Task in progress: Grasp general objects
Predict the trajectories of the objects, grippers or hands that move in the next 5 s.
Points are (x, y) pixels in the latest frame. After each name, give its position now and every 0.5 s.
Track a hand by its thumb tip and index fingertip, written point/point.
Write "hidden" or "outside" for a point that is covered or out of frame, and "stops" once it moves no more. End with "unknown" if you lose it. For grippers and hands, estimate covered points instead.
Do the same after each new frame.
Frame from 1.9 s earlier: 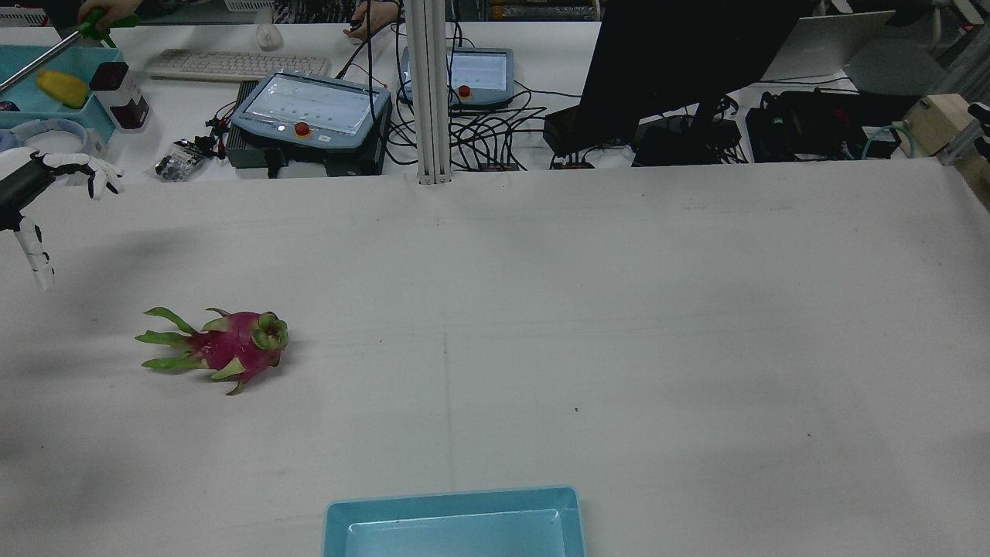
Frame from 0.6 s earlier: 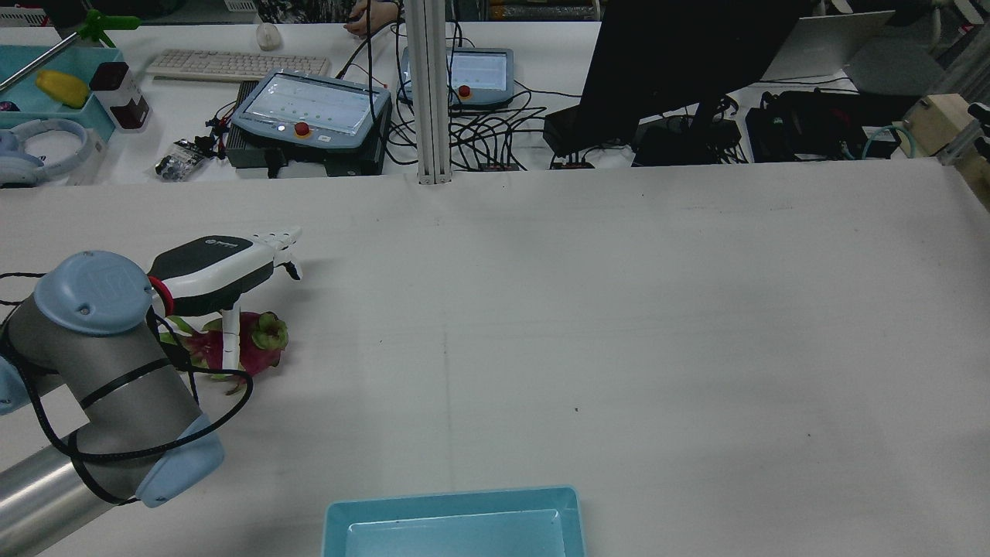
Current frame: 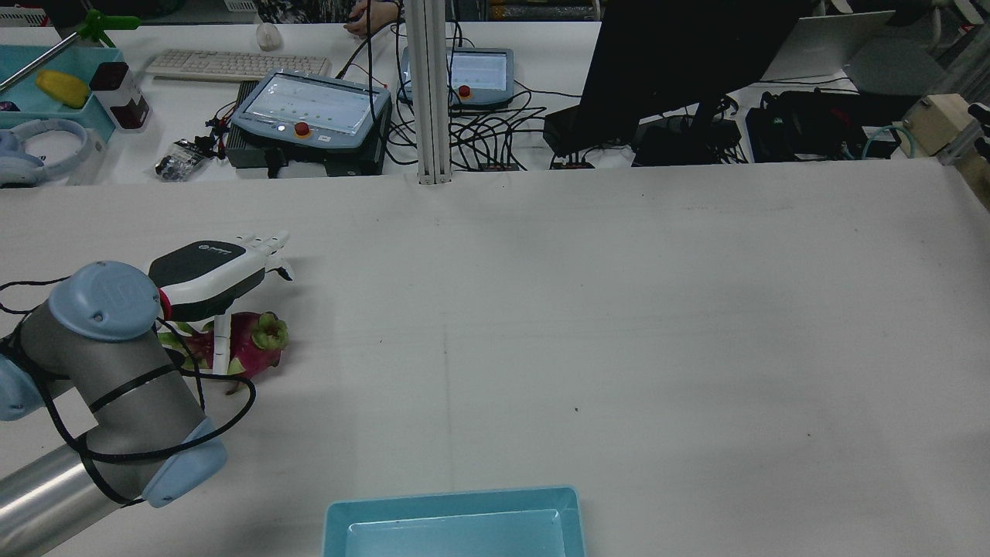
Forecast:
white five-fingered robot hand: (220, 376)/(291, 280) (213, 383)/(281, 289) (212, 389)/(276, 303) (211, 396)/(271, 318) (206, 390)/(270, 320) (199, 380)/(271, 318) (193, 371)/(272, 316) (212, 383)/(275, 312) (233, 388)/(279, 307) (209, 413)/(270, 312) (203, 417)/(261, 324)

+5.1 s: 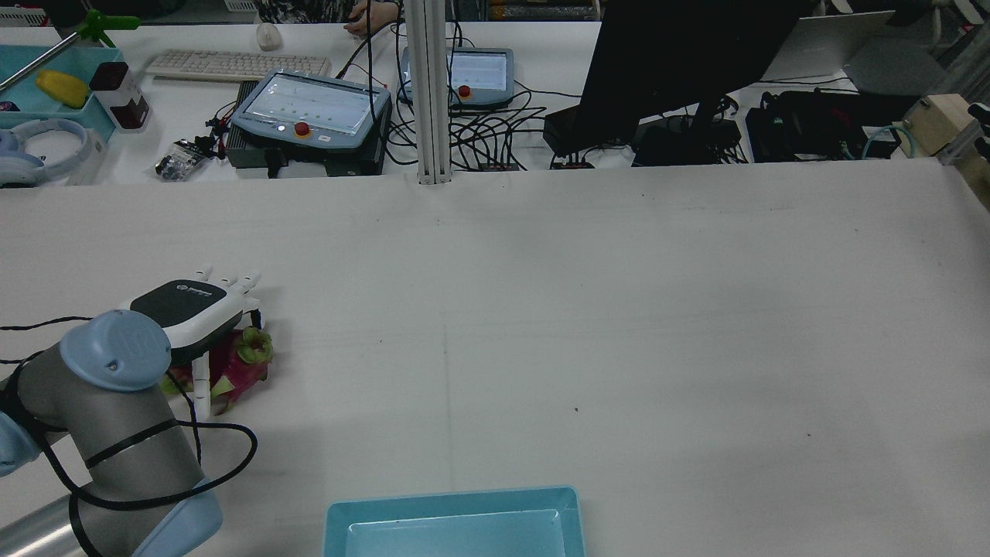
pink dragon fruit: (226, 362) (226, 363) (223, 373) (221, 373) (220, 371) (226, 362) (250, 357) (327, 357) (400, 390) (441, 472) (462, 511)
white five-fingered robot hand: (203, 418)/(258, 328) (202, 418)/(252, 330) (196, 422)/(244, 341) (189, 406)/(243, 340) (184, 392)/(243, 338) (177, 376)/(252, 328) (199, 371)/(276, 323) (273, 365)/(358, 319) (346, 389)/(436, 350) (378, 467)/(480, 434) (390, 510)/(506, 479)

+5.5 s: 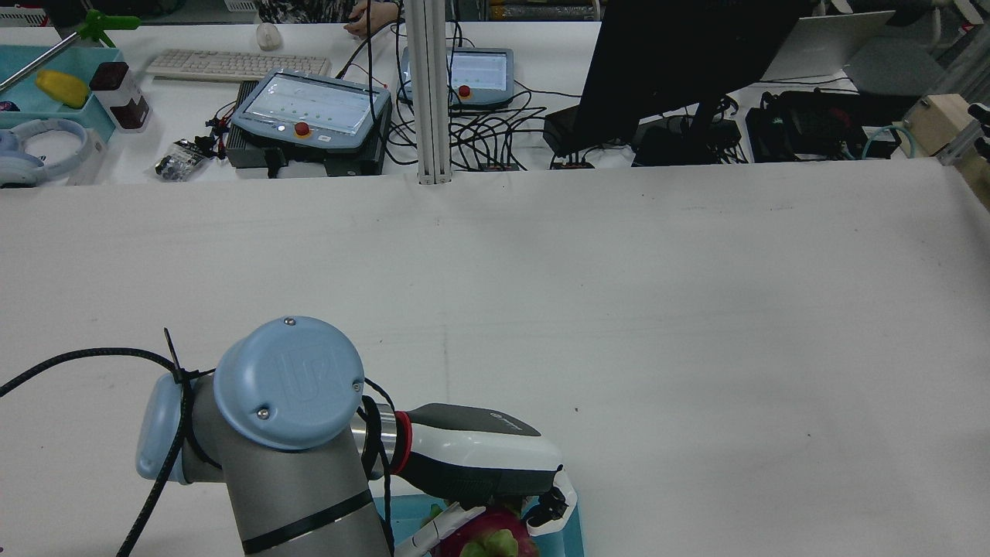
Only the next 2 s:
white five-fingered robot hand: (402, 552)/(531, 521) (388, 508)/(517, 466) (374, 463)/(504, 411) (319, 382)/(437, 325) (208, 252)/(300, 199)

